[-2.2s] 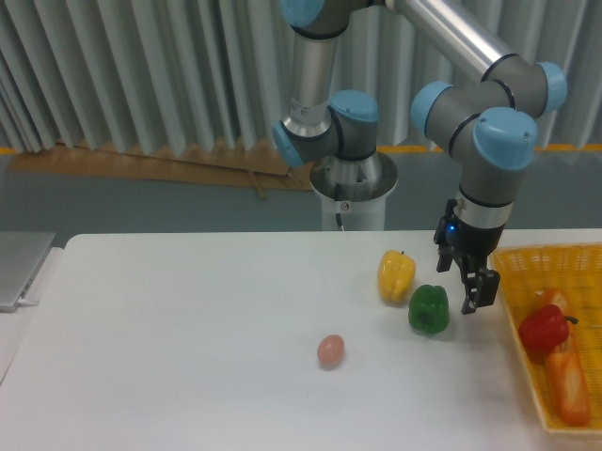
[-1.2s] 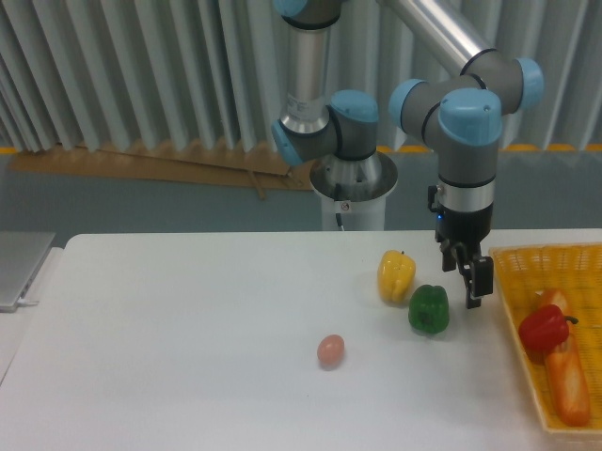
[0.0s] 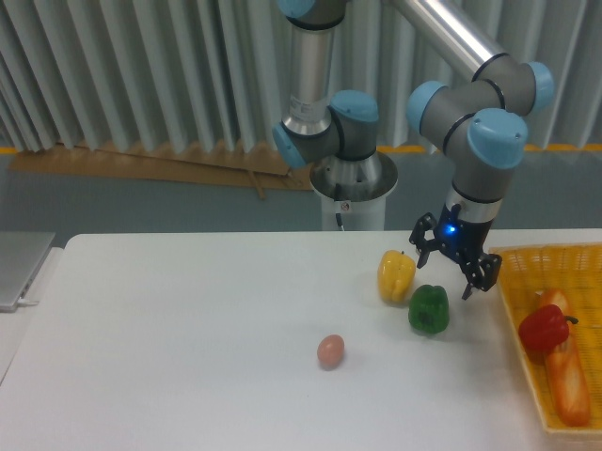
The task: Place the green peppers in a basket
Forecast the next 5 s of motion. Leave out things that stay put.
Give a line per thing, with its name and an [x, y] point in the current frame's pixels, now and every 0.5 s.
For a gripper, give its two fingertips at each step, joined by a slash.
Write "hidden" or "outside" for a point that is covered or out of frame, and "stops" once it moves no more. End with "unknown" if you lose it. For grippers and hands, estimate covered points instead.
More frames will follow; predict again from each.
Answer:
gripper: [464, 296]/[422, 267] [482, 290]/[435, 267] [463, 295]/[419, 271] [462, 305]/[420, 277] [463, 308]/[423, 279] [450, 306]/[411, 278] [451, 305]/[411, 278] [460, 307]/[420, 280] [452, 313]/[414, 284] [447, 321]/[410, 292] [447, 322]/[411, 292]

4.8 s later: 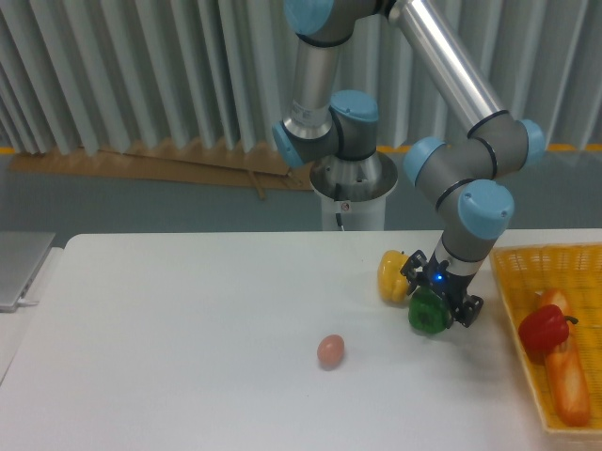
green bell pepper: [429, 309] [429, 309] [429, 309] [429, 308] [429, 307] [430, 304] [433, 300] [437, 293] [453, 284] [488, 276] [524, 272]
gripper: [447, 323]/[411, 293] [446, 323]/[412, 293] [434, 317]/[418, 303] [435, 315]/[421, 303] [431, 314]/[421, 304] [430, 308]/[428, 307] [432, 303]/[430, 301] [434, 294]/[433, 293] [448, 288]/[447, 287] [486, 277]/[486, 276] [525, 273]/[525, 273]

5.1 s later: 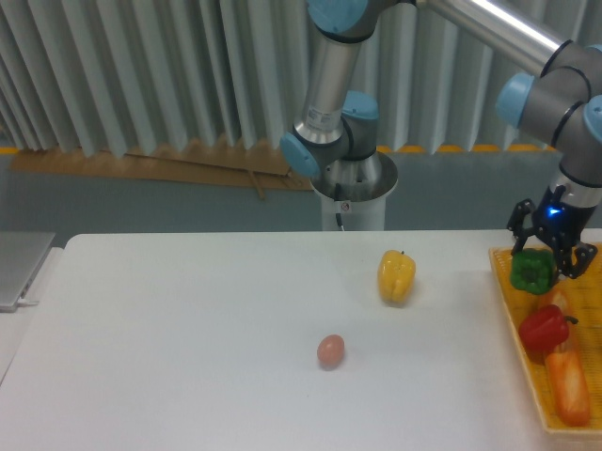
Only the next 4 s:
green bell pepper: [532, 271] [551, 274] [570, 278] [577, 285] [587, 301] [593, 313] [597, 321] [599, 324] [600, 326]
gripper: [530, 272]/[530, 272] [552, 275]/[552, 275] [573, 277]/[573, 277] [580, 293]/[566, 278] [596, 305]/[563, 271] outside/[568, 267] [520, 283]/[488, 247] [461, 278]/[433, 241] [462, 237]/[437, 202]

